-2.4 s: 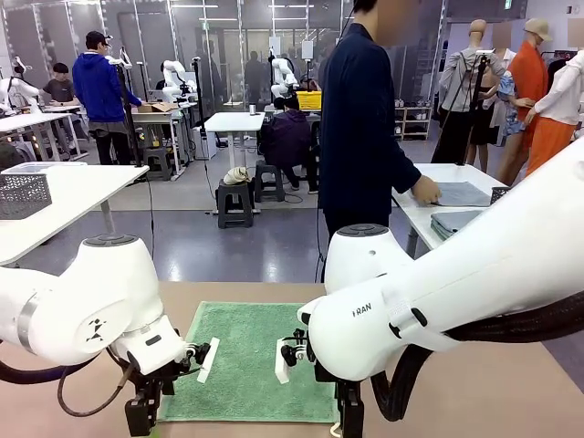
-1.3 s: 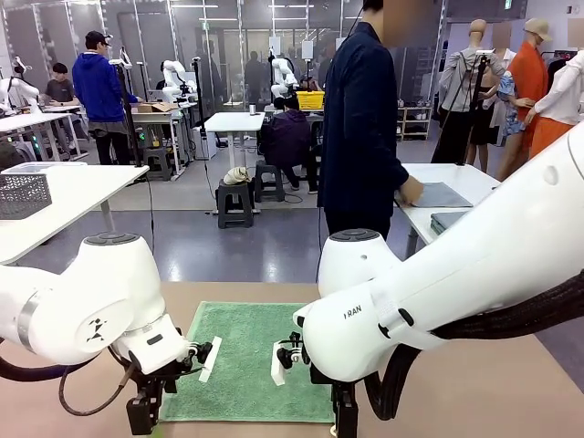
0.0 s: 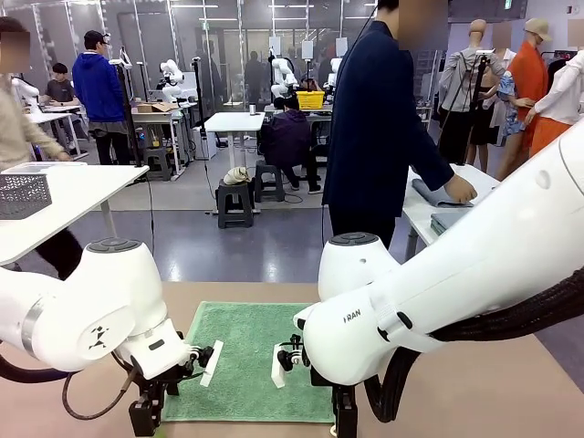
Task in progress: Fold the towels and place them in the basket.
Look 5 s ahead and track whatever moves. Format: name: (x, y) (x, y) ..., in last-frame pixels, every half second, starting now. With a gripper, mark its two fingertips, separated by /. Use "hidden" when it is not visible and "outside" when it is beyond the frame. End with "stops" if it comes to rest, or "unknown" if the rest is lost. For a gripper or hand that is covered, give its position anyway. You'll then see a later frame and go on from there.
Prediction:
green towel: (256, 360) (256, 360) (256, 360) (256, 360) (256, 359) (256, 353) (255, 346) (255, 342) (255, 344) (255, 340) (255, 337)
robot's left gripper: outside/(177, 400) (165, 430)/(175, 405) (169, 417)/(172, 409) (170, 413)/(172, 410) (170, 412)/(172, 408) (169, 383)/(170, 380) (164, 365)/(165, 362) (164, 366)/(165, 363) (173, 352)/(174, 349) (187, 320)/(187, 318) (192, 316)/(193, 314)
robot's right gripper: (338, 409)/outside (338, 418)/outside (337, 426)/(337, 428) (337, 424)/(337, 429) (338, 420)/(339, 425) (336, 381)/(336, 386) (340, 362)/(340, 367) (340, 363)/(340, 368) (339, 351)/(340, 356) (334, 326)/(334, 330) (327, 321)/(327, 325)

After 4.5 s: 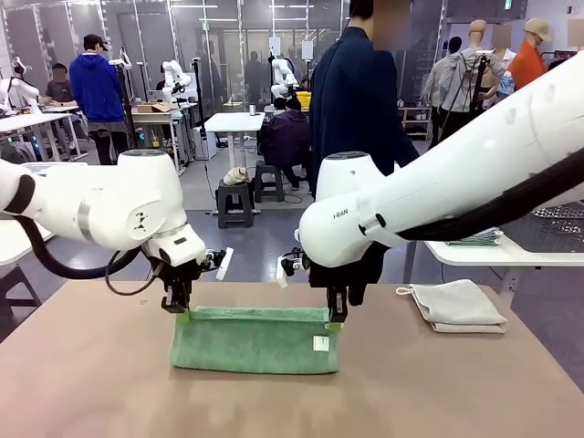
robot's left gripper: (187, 320)/(187, 318) (192, 316)/(193, 314) (195, 319)/(196, 317) (194, 326)/(198, 312) (191, 313)/(195, 293) (165, 277)/(172, 256) (134, 261)/(142, 241) (88, 272)/(104, 253) (85, 277)/(102, 259) stops
robot's right gripper: (334, 326)/(334, 330) (327, 321)/(327, 325) (328, 321)/(328, 324) (329, 315)/(330, 327) (329, 299)/(330, 320) (345, 276)/(330, 292) (350, 286)/(323, 298) (358, 287)/(332, 299) (357, 287)/(331, 299) (356, 292)/(320, 294) (355, 296)/(319, 293)

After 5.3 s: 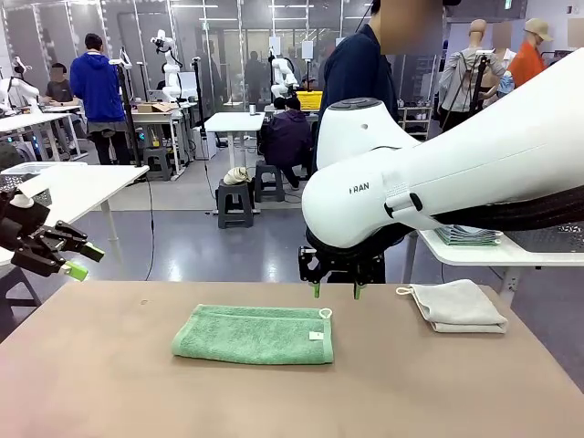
green towel: (255, 335) (255, 335) (255, 335) (255, 335) (255, 335) (255, 335) (256, 335) (257, 335) (278, 336) stops
robot's right gripper: (355, 297)/(318, 294) (347, 316)/(314, 310) (351, 332)/(320, 329) (345, 333)/(315, 330) (341, 334)/(313, 331) (334, 336)/(318, 335) (326, 333)/(325, 333) (327, 333)/(325, 333) (346, 334)/(344, 334) (353, 335)/(344, 335) (358, 336)/(345, 335)

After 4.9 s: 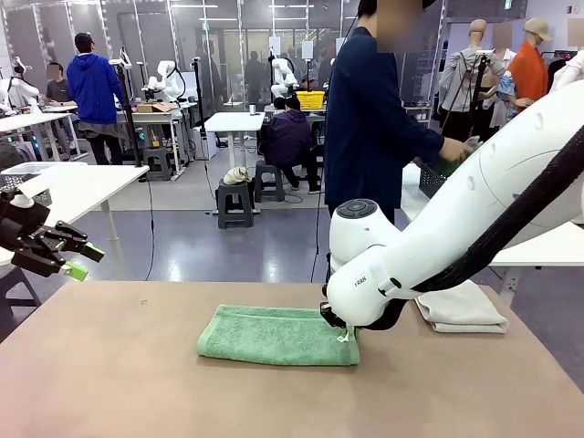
green towel: (280, 336) (280, 336) (280, 336) (280, 336) (270, 334) (260, 333) (250, 332) (245, 332) stops
robot's right gripper: (359, 335)/(343, 335) (358, 336)/(345, 335) (349, 336)/(348, 336) (350, 336)/(347, 335) (347, 318)/(345, 318) (291, 292)/(289, 292) (227, 316)/(225, 316) (220, 314)/(212, 314) (226, 311)/(198, 308) (281, 292)/(246, 287) (316, 310)/(279, 301)

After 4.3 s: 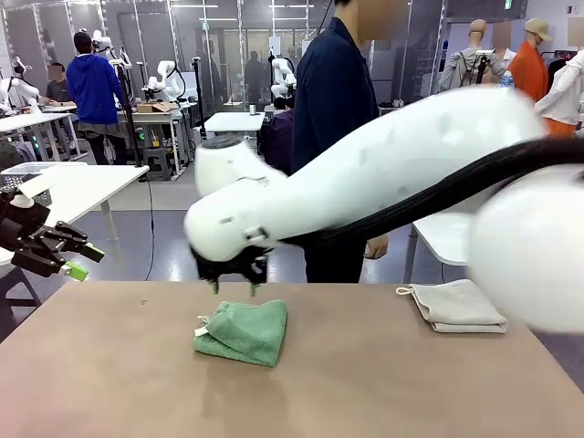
robot's right gripper: (248, 295)/(215, 291) (316, 306)/(279, 298) (317, 310)/(280, 301) (317, 310)/(280, 301) (314, 311)/(277, 301) (307, 331)/(273, 319) (295, 338)/(263, 326) (288, 338)/(264, 329) (278, 336)/(269, 333) (275, 334)/(272, 333) (280, 325)/(278, 325)

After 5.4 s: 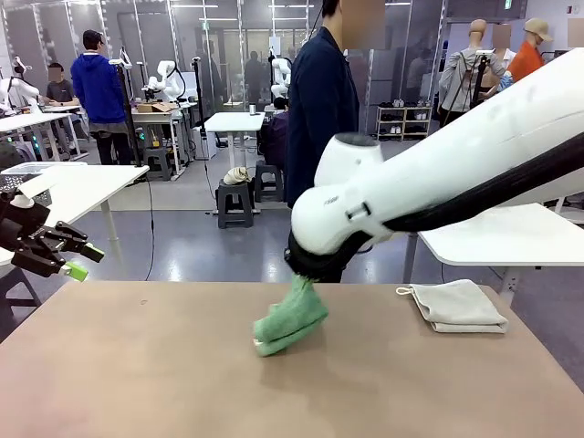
green towel: (291, 318) (370, 299) (422, 278) (431, 273) (437, 267) (435, 262) (436, 260) (441, 272) (447, 284) (454, 292) (464, 296)
robot's right gripper: (306, 287)/(305, 286) (368, 258)/(367, 258) (419, 243)/(417, 243) (438, 232)/(437, 232) (437, 232)/(435, 232) (436, 232)/(435, 232) (443, 226)/(441, 226) (433, 247)/(432, 246) (453, 262)/(452, 262) (483, 266)/(481, 265) (488, 277)/(487, 277)

